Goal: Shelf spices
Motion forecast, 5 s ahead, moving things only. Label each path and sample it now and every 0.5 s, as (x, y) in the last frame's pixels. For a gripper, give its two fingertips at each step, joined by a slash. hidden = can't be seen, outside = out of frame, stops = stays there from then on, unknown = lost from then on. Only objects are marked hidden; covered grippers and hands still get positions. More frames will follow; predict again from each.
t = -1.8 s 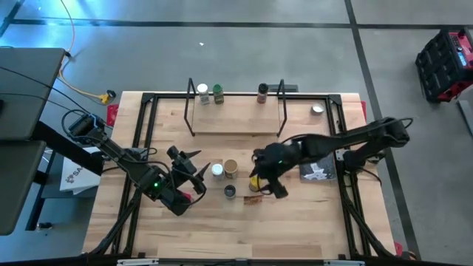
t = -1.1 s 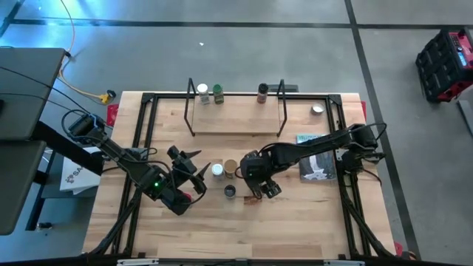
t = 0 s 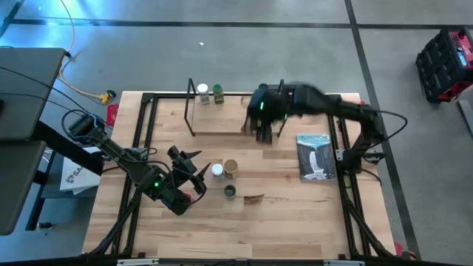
yellow-capped spice jar: (249, 126) (255, 124) (261, 121) (262, 117) (261, 112) (256, 114) (257, 134) (259, 165) (259, 167) stops
robot's left gripper: (202, 151)/(211, 162) (202, 151)/(211, 162) (202, 152)/(211, 163) (202, 152)/(211, 163) (203, 152)/(211, 163) (203, 152)/(211, 163) (203, 152)/(211, 163) (203, 154)/(212, 165) (204, 154)/(212, 165) (204, 155)/(213, 166) (244, 169)/(247, 182)
robot's right gripper: (253, 126)/(255, 115) (267, 93)/(273, 87) (261, 107)/(267, 101) (261, 118)/(263, 108) (262, 113)/(262, 102) (255, 115)/(256, 104) (258, 139)/(258, 129) (260, 166)/(259, 156) (258, 164)/(255, 153) (272, 168)/(267, 156) (268, 176)/(268, 164)

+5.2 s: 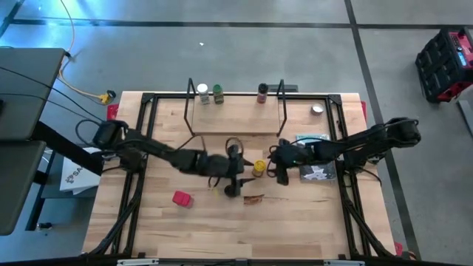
robot's left gripper: (254, 166)/(255, 179) (256, 156)/(258, 168) (256, 155)/(258, 167) (253, 152)/(255, 163) (260, 158)/(262, 170) (260, 157)/(262, 169) (254, 153)/(256, 165) (241, 149)/(244, 161) (231, 145)/(235, 157) stops
robot's right gripper: (265, 170)/(266, 159) (263, 175)/(263, 163) (265, 181)/(265, 169) (271, 186)/(270, 174) (265, 175)/(266, 163) (268, 180)/(269, 168) (272, 186)/(272, 174) (270, 178)/(270, 165) (261, 175)/(260, 162) (262, 178)/(261, 164) (259, 181)/(258, 168)

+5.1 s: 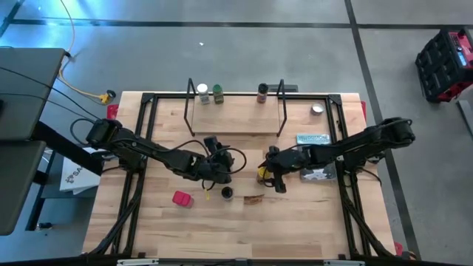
yellow-capped spice jar: (262, 175) (260, 154) (258, 134) (261, 119) (263, 104) (262, 106) (260, 107) (259, 108) (262, 107) (265, 106) (267, 106)
robot's left gripper: (230, 145)/(234, 157) (229, 146)/(233, 158) (224, 147)/(230, 158) stops
robot's right gripper: (259, 181)/(258, 168) (258, 179)/(257, 168) (252, 136)/(253, 125) (261, 102)/(264, 94) (257, 104)/(261, 96) (255, 102)/(257, 93) (249, 105)/(250, 96) (254, 107)/(256, 99) (258, 105)/(260, 98) (260, 105)/(262, 97) (262, 108)/(265, 98)

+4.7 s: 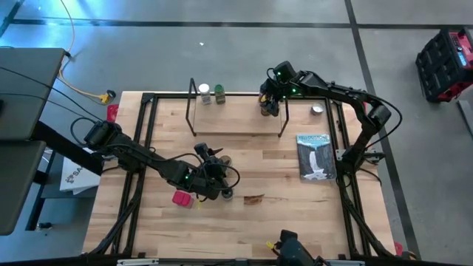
black-capped grey spice jar: (228, 194) (228, 194) (228, 194) (228, 194) (228, 194) hidden hidden hidden hidden (239, 128) (237, 115)
robot's left gripper: (223, 148)/(229, 159) (223, 148)/(229, 159) (223, 148)/(229, 159) (206, 147)/(214, 157) (202, 160)/(208, 172) (202, 153)/(210, 164) (202, 153)/(210, 164) (202, 153)/(210, 164) (202, 153)/(210, 165) (202, 151)/(210, 162) (203, 149)/(211, 160)
robot's right gripper: (261, 106)/(263, 97) (263, 108)/(265, 97) (261, 102)/(263, 91) (262, 127)/(260, 112) (258, 180)/(252, 164) (227, 199)/(224, 184) (226, 203)/(224, 187) (225, 202)/(223, 193) (229, 186)/(227, 176) (247, 103)/(250, 94) (241, 86)/(245, 80)

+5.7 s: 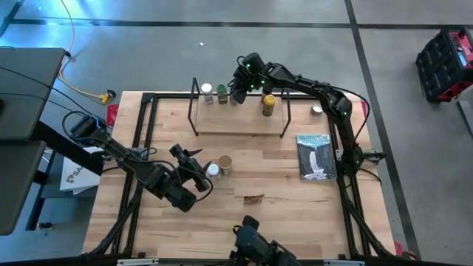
robot's left gripper: (203, 149)/(211, 160) (203, 149)/(211, 160) (203, 149)/(211, 160) (203, 150)/(211, 161) (203, 150)/(211, 161) (203, 150)/(211, 161) (203, 150)/(211, 161) (203, 154)/(210, 166) (202, 163)/(209, 175) (205, 159)/(213, 169) (208, 153)/(217, 164)
robot's right gripper: (230, 93)/(233, 87) (228, 94)/(232, 88) (227, 96)/(230, 88) (226, 98)/(229, 90) (226, 95)/(231, 85) (226, 96)/(229, 86) (224, 91)/(228, 81) (233, 110)/(233, 98) (250, 144)/(246, 130) (273, 199)/(268, 184) (258, 208)/(253, 194)

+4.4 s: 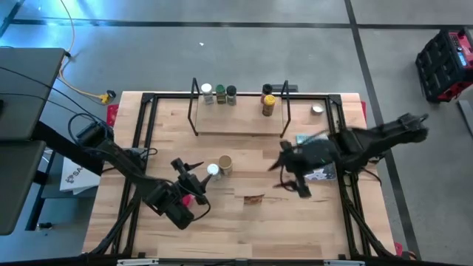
orange seasoning packet: (253, 199) (253, 199) (253, 199) (252, 192) (251, 186) (251, 186) (252, 190) (254, 198) (256, 203) (255, 201) (252, 195)
robot's left gripper: (204, 162)/(212, 173) (207, 153)/(216, 163) (208, 153)/(217, 164) (208, 153)/(217, 164) (208, 153)/(217, 164) (210, 156)/(219, 167) (217, 164)/(224, 176) (218, 165)/(225, 177) (226, 181)/(230, 194) (228, 184)/(232, 196) (232, 187)/(236, 200)
robot's right gripper: (274, 186)/(269, 171) (260, 207)/(256, 194) (254, 200)/(252, 192) (252, 185)/(252, 185) (255, 159)/(255, 159) (252, 183)/(251, 175) (253, 202)/(252, 192) (257, 205)/(254, 195) (255, 198)/(259, 190) (255, 195)/(257, 191) (254, 188)/(254, 187)

